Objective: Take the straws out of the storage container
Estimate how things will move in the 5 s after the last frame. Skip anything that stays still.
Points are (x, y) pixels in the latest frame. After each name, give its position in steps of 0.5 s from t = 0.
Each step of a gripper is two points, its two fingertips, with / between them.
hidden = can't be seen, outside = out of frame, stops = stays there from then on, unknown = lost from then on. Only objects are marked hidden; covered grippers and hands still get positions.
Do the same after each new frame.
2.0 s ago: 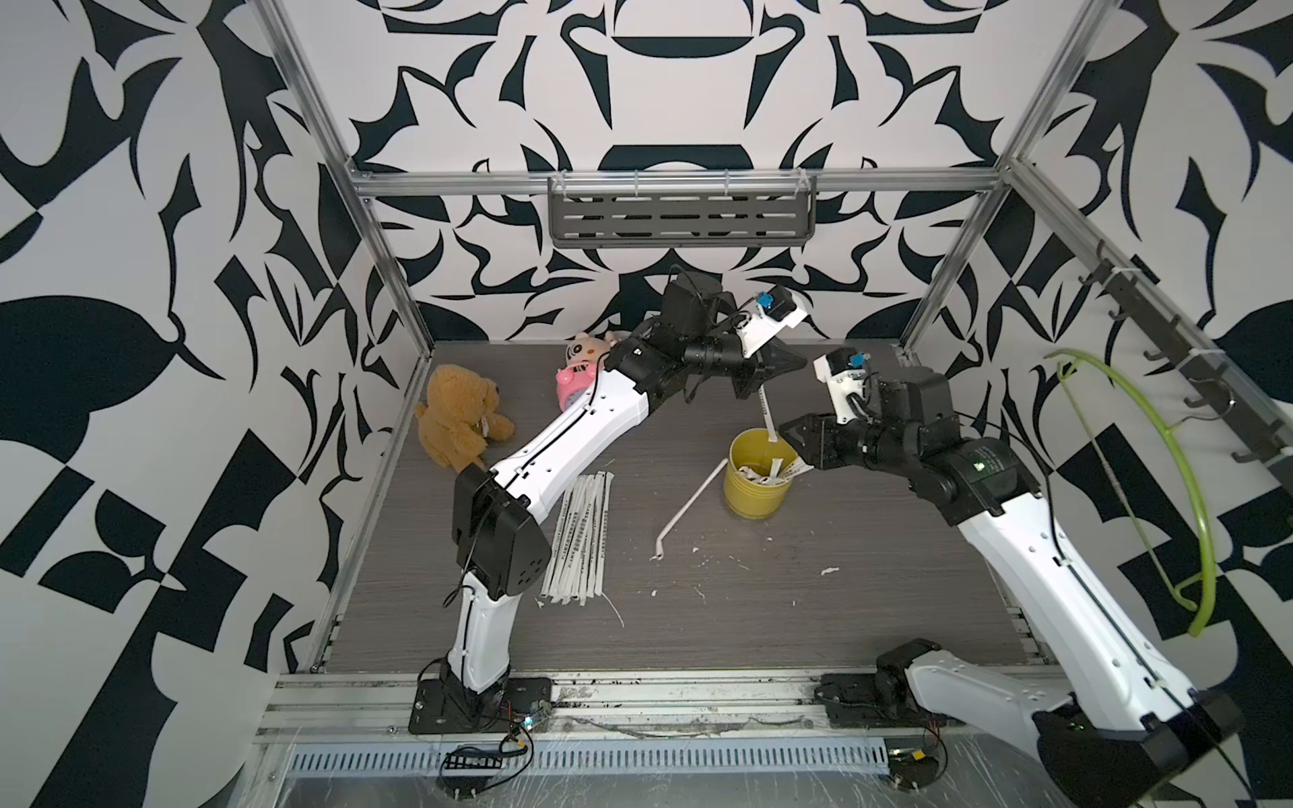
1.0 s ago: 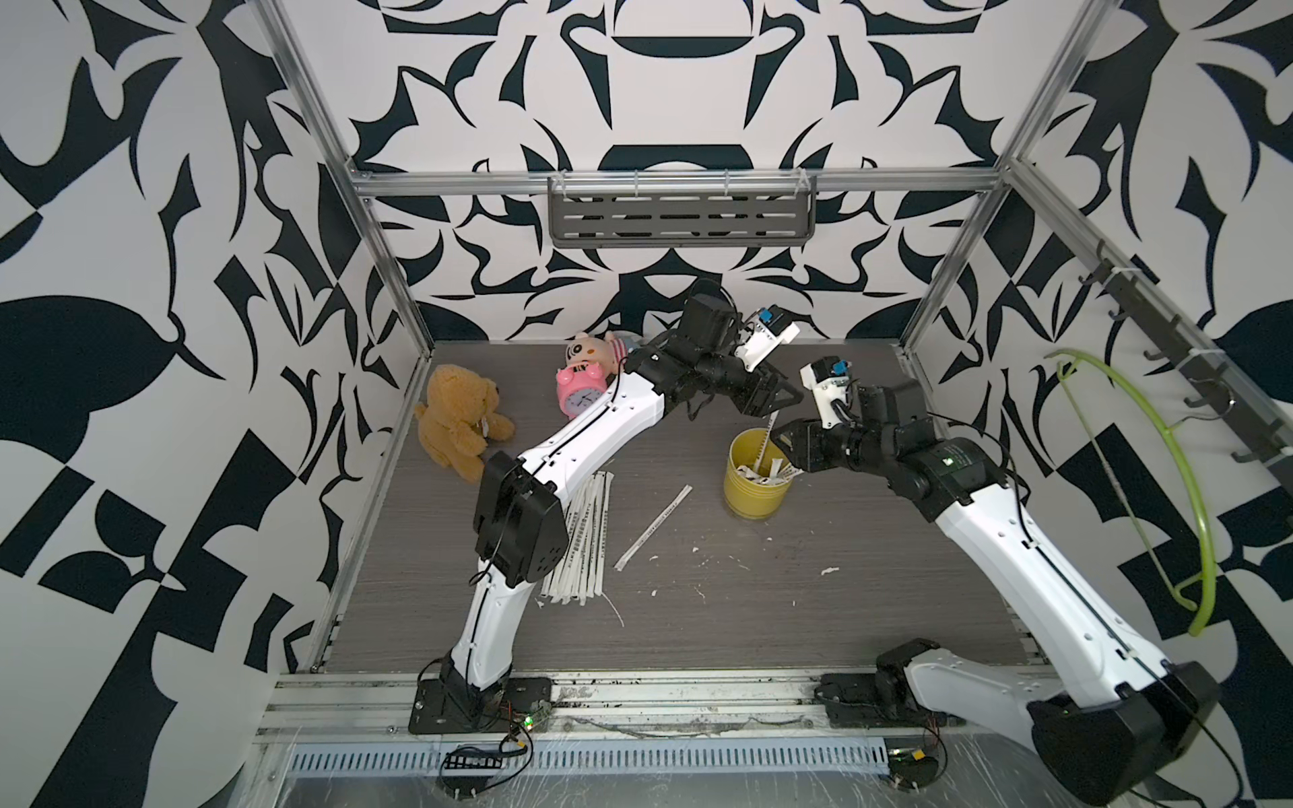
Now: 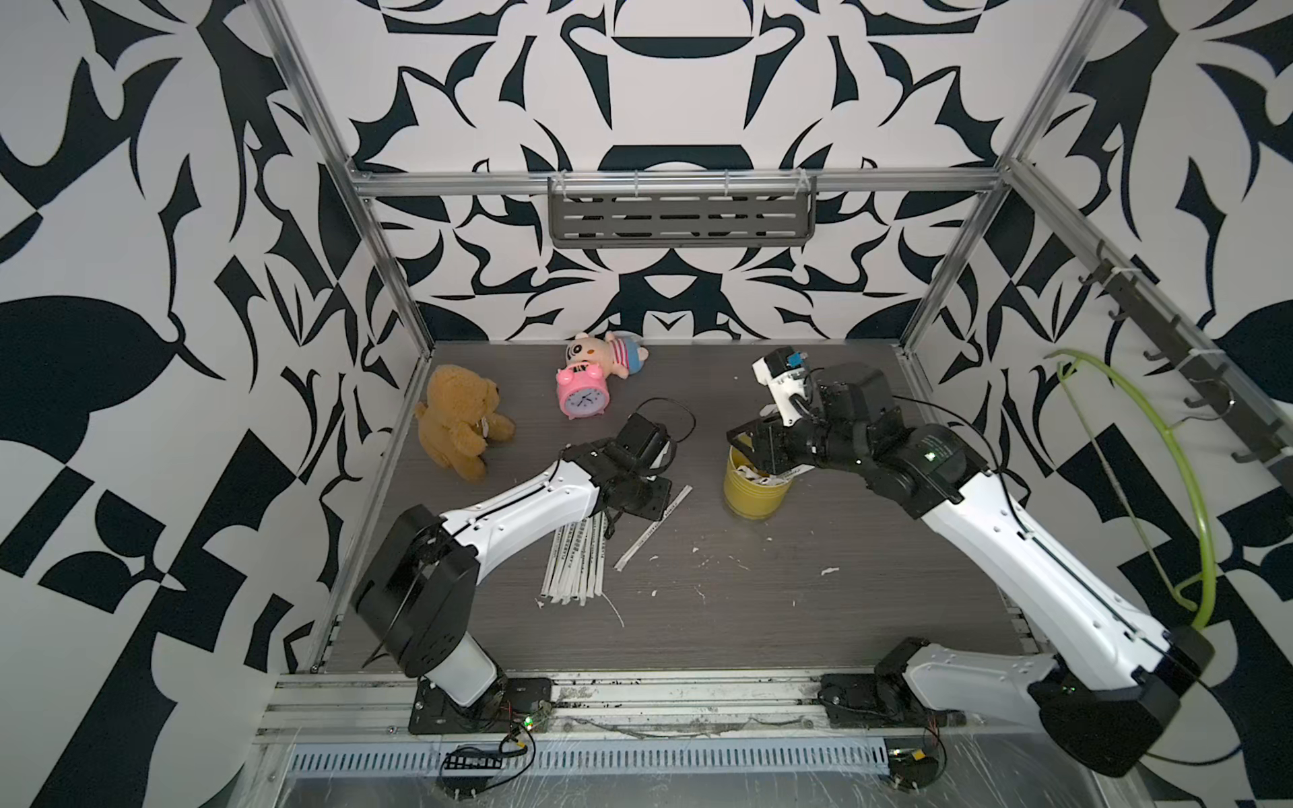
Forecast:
white paper-wrapped straw: (653, 527) (653, 527) (653, 531) (653, 528) (652, 525) (600, 529) stops
robot's left gripper: (649, 498)/(664, 502) (652, 516)/(665, 520) (659, 526)/(663, 527) (654, 525)/(662, 529) (660, 510)/(662, 510) (590, 517)/(590, 517) (579, 529)/(587, 530) (580, 515)/(592, 515) (596, 460)/(610, 461) (603, 456)/(618, 457) (606, 454)/(620, 456)
robot's right gripper: (729, 435)/(746, 429) (723, 433)/(740, 427) (726, 434)/(742, 429) (727, 435)/(742, 430) (730, 435)/(745, 430) (672, 465)/(685, 458) (664, 465)/(679, 458) (754, 415)/(773, 411) (772, 430)/(789, 429) (765, 433)/(778, 433) (768, 428)/(773, 428)

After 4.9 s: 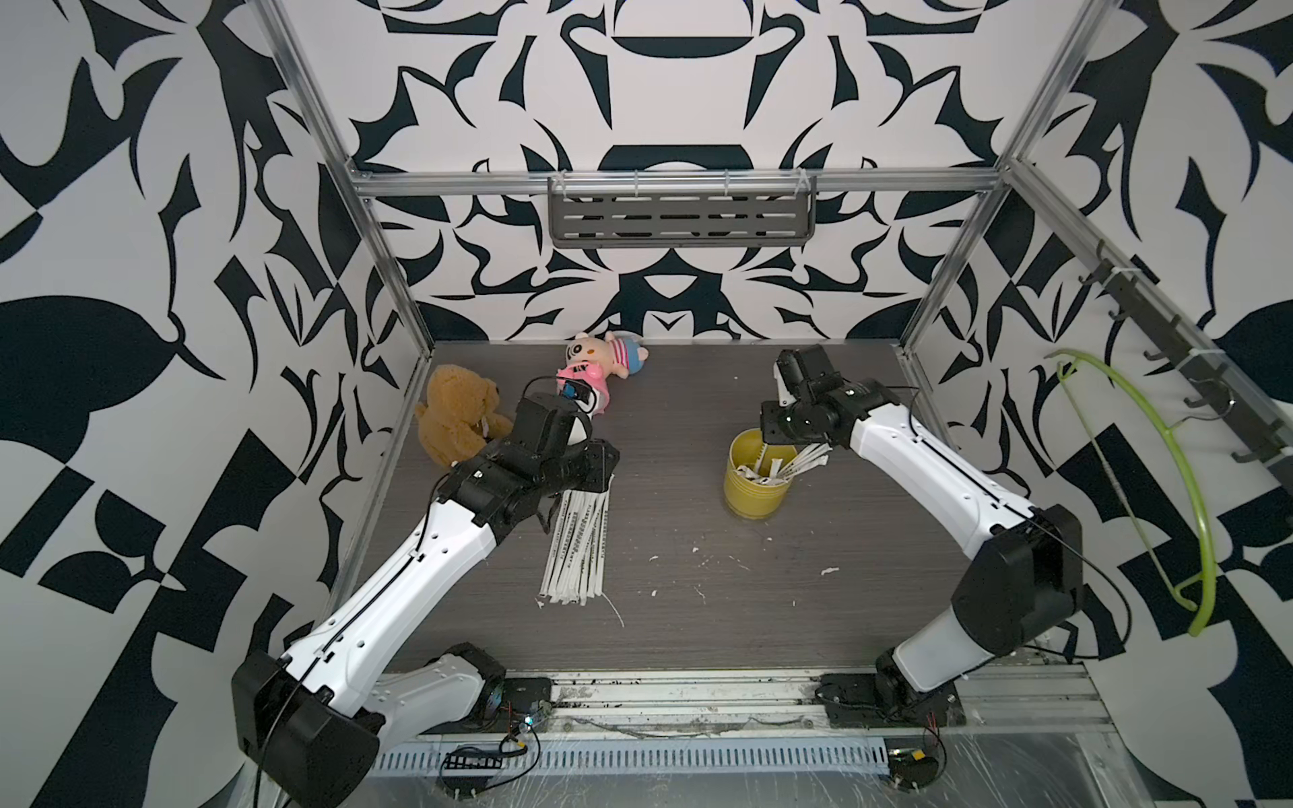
white paper-wrapped straw: (766, 442) (771, 446) (777, 432) (786, 410) (764, 392) (685, 419) (627, 479) (623, 506) (618, 528) stops
robot's left gripper: (604, 454)/(618, 456) (620, 460)/(633, 462) (656, 441)/(670, 445) (707, 413)/(725, 420) (711, 410)/(728, 419) (618, 448)/(644, 461) (553, 483)/(584, 494) (556, 496)/(586, 505) stops
robot's right gripper: (767, 428)/(775, 429) (773, 427)/(773, 427) (788, 407)/(788, 407) (801, 383)/(801, 383) (786, 358)/(786, 358) (690, 387)/(690, 387) (612, 469)/(612, 469) (613, 496)/(613, 496) (624, 496)/(624, 496) (617, 502)/(620, 503) (612, 499)/(623, 502)

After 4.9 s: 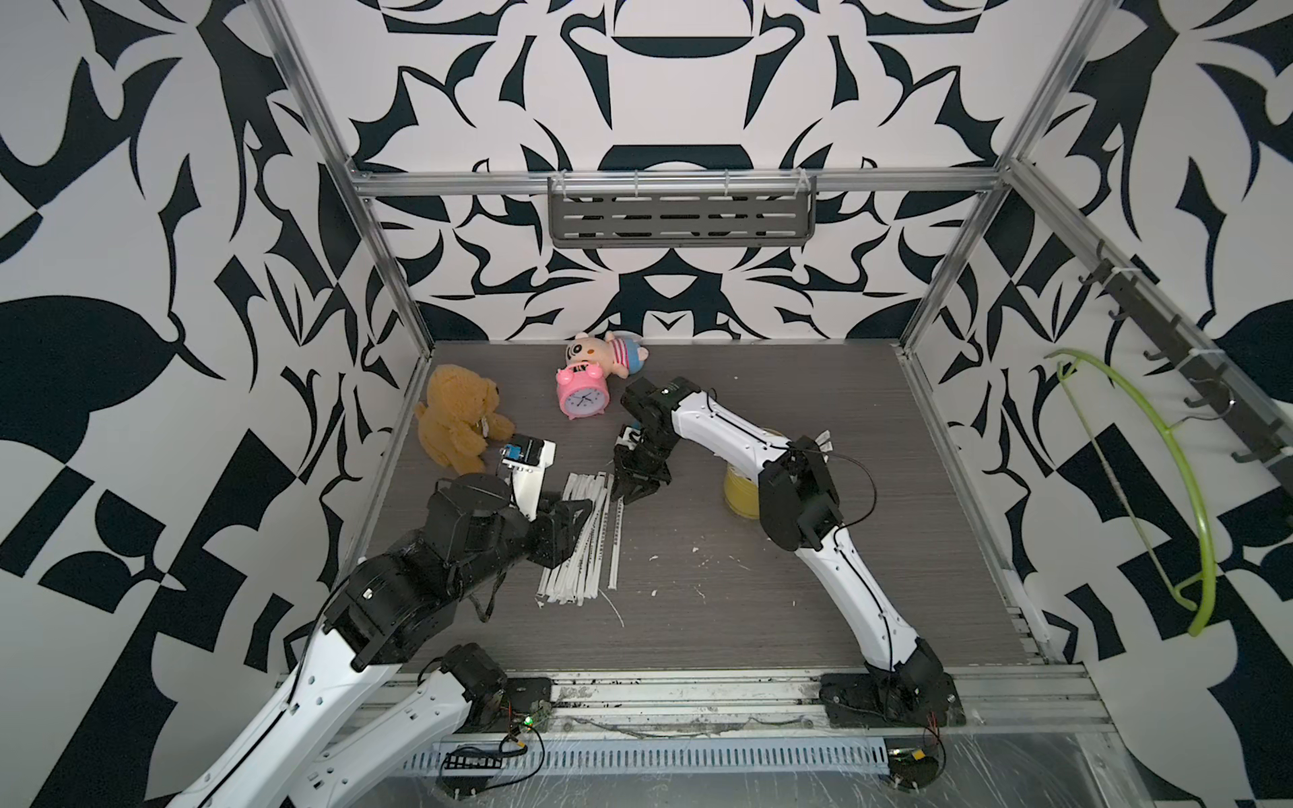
white paper-wrapped straw: (796, 463) (796, 463) (796, 463) (796, 463) (796, 463) (794, 459) (792, 454) (792, 448) (794, 427) (795, 406) (798, 381)
robot's left gripper: (560, 495)/(591, 505) (567, 485)/(595, 495) (641, 448)/(663, 467) (741, 388)/(751, 409) (771, 410)/(776, 425) (797, 443)/(802, 457) (797, 446)/(799, 453) (797, 445)/(797, 446) (802, 418)/(802, 419) (807, 390)/(807, 390) (814, 366)/(814, 367)
robot's right gripper: (612, 500)/(624, 503) (605, 449)/(614, 452) (724, 340)/(730, 342) (776, 389)/(788, 393) (818, 425)/(832, 428) (827, 442)/(841, 445) (822, 440)/(836, 443) (821, 439)/(834, 442) (823, 438)/(835, 441) stops

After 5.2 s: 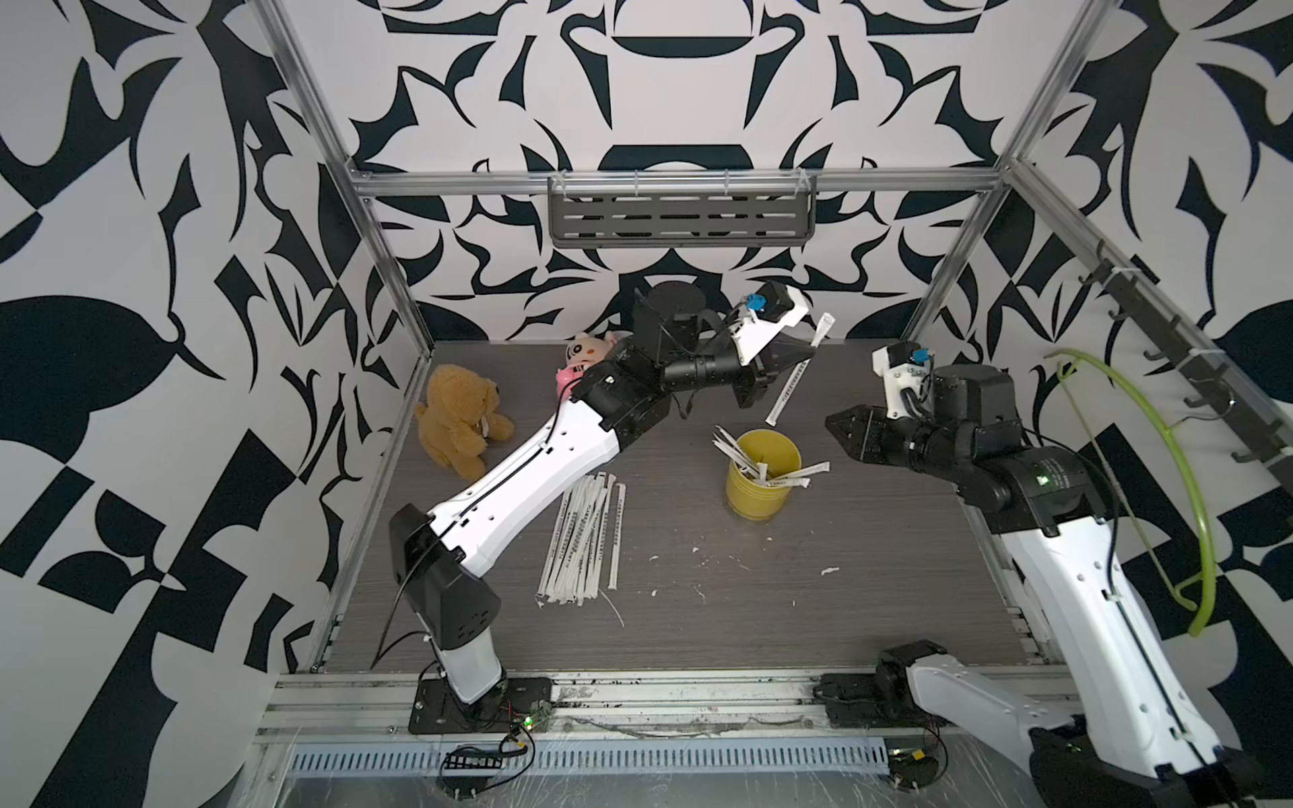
white paper-wrapped straw: (800, 370) (701, 432) (626, 493) (609, 524) stops
robot's left gripper: (808, 348)/(808, 348) (715, 379)/(715, 379) (624, 477)/(624, 477) (613, 484)/(613, 484) (615, 490)/(615, 490) (612, 491)/(616, 490) (609, 491)/(616, 491) (610, 458)/(618, 458) (668, 451)/(684, 464) stops
robot's right gripper: (825, 421)/(835, 423) (801, 408)/(809, 408) (733, 436)/(744, 433) (662, 480)/(677, 470) (656, 479)/(671, 470) (655, 478)/(671, 470) (656, 478)/(672, 469) (674, 447)/(691, 435) (746, 430)/(761, 419) (730, 443)/(741, 433) (724, 445)/(732, 438)

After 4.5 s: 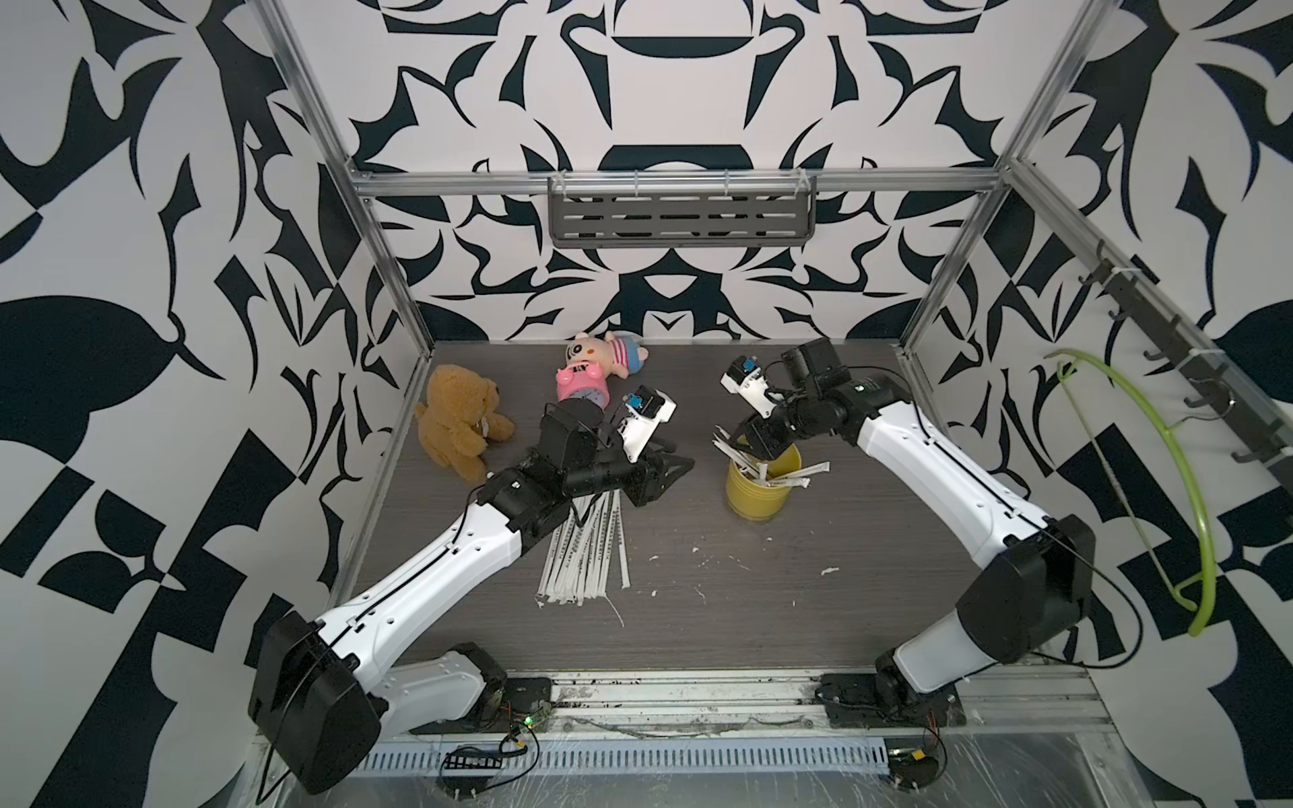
white paper-wrapped straw: (741, 457) (749, 449) (756, 442) (762, 420) (752, 383) (706, 416) (640, 503) (609, 543) stops
robot's left gripper: (676, 445)/(691, 461) (675, 445)/(690, 461) (675, 445)/(690, 461) (673, 447)/(688, 463) (664, 444)/(680, 459) (636, 456)/(658, 467) (587, 503)/(617, 510) (555, 524)/(589, 530) stops
robot's right gripper: (730, 443)/(741, 433) (724, 445)/(732, 438) (736, 431)/(739, 428) (752, 404)/(755, 401) (753, 360)/(755, 359) (723, 364)/(723, 364) (645, 461)/(645, 461) (614, 503)/(614, 503) (606, 496)/(607, 496) (603, 492)/(614, 495) (603, 482)/(613, 484)

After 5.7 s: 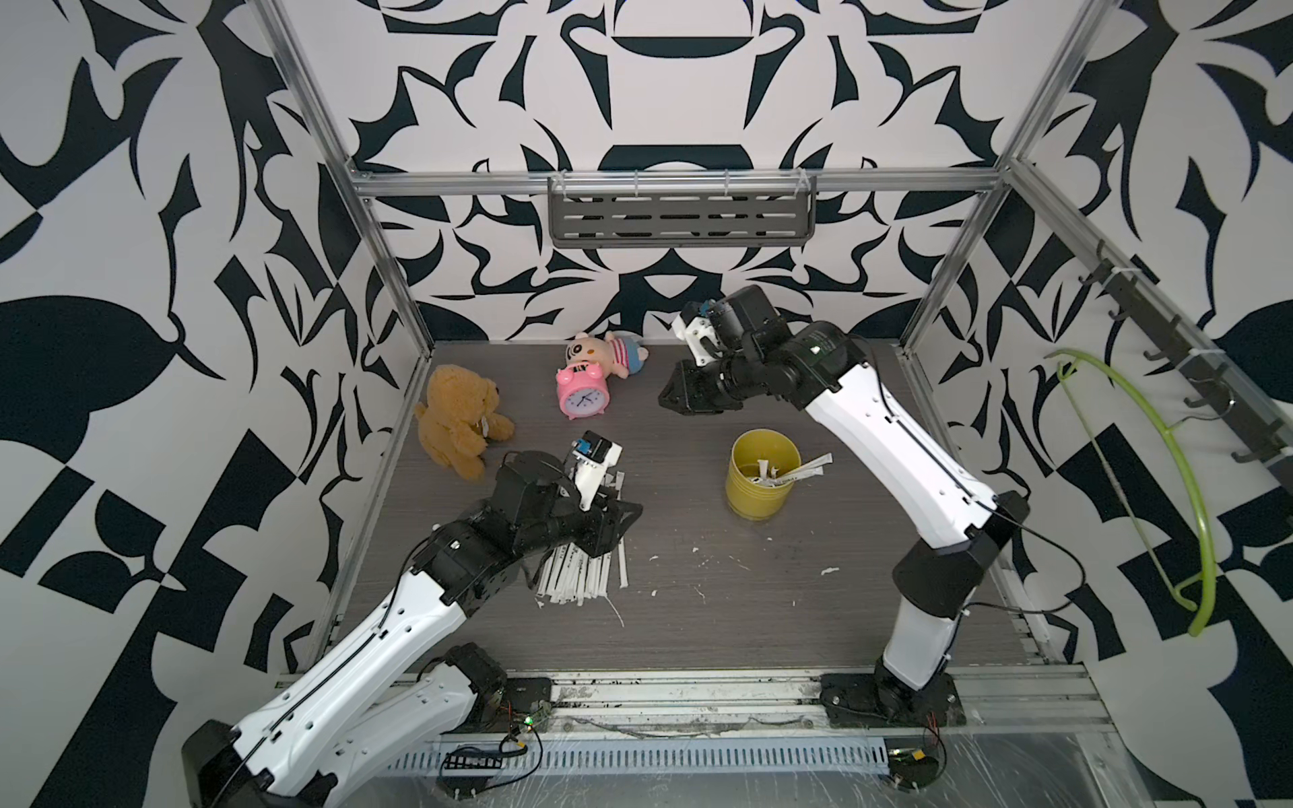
white paper-wrapped straw: (768, 479) (768, 479) (768, 479) (768, 479) (768, 479) (767, 478) (756, 474) (722, 474) (666, 488) (613, 526) (607, 546)
robot's left gripper: (617, 494)/(640, 509) (694, 471)/(709, 499) (728, 467)/(738, 493) (751, 466)/(756, 485) (758, 477)/(760, 484) (757, 468)/(758, 473) (745, 463)/(746, 468) (721, 458)/(722, 463) (665, 480)/(668, 486) (598, 493)/(601, 494) (610, 503)/(612, 503)
robot's right gripper: (658, 403)/(666, 403) (746, 421)/(764, 416) (782, 456)/(801, 449) (783, 489)/(809, 482) (778, 495)/(802, 487) (779, 492)/(802, 484) (786, 466)/(808, 458) (754, 469)/(771, 459) (689, 505)/(703, 491) (674, 506)/(689, 496) (655, 530)/(673, 521)

